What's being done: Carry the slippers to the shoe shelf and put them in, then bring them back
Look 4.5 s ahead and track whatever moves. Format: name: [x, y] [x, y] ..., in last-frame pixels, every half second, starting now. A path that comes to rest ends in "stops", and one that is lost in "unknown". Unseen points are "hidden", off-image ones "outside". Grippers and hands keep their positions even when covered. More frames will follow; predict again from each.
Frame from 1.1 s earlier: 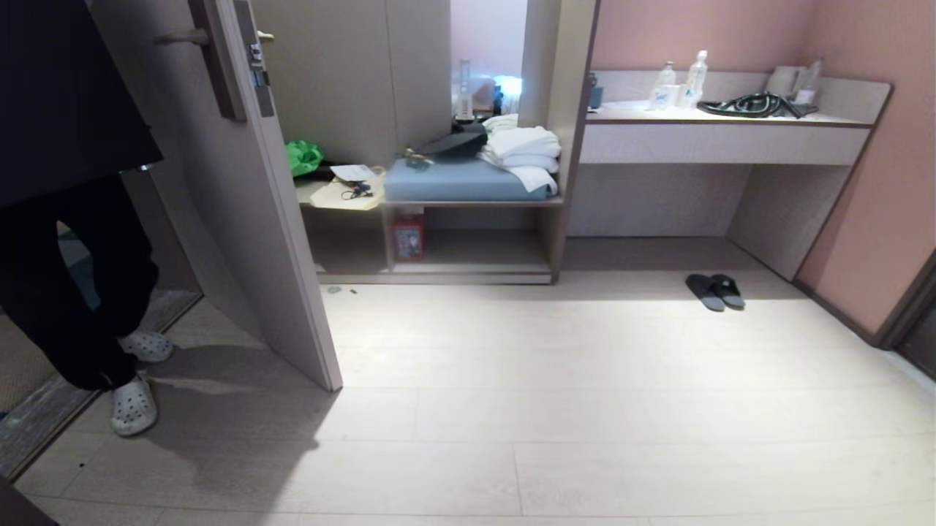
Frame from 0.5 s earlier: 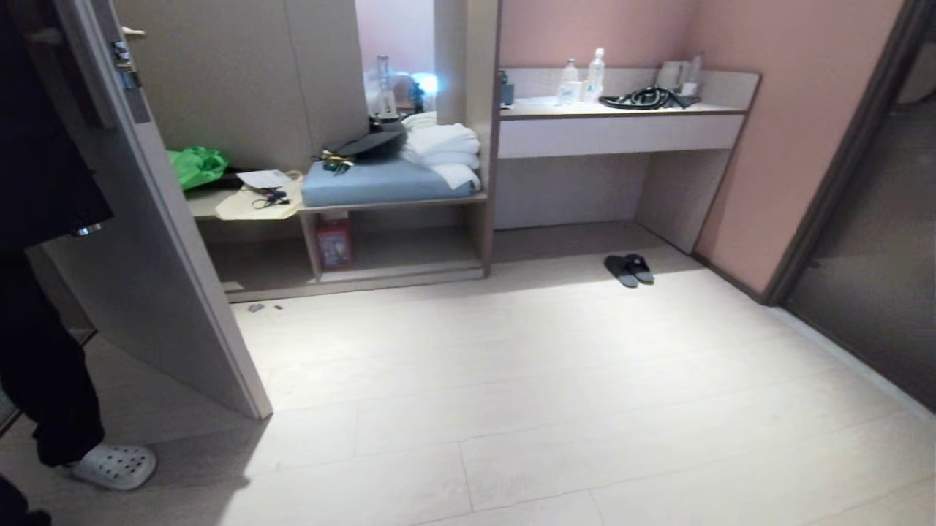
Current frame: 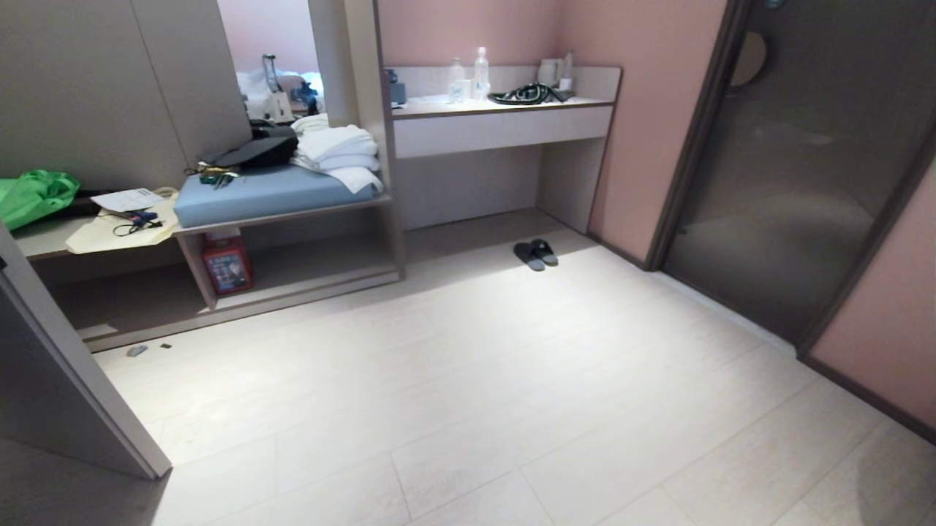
large black box: hidden [73, 219] [421, 117] [625, 96] [701, 109] [781, 168] [830, 252] [857, 340] [863, 360] [863, 361]

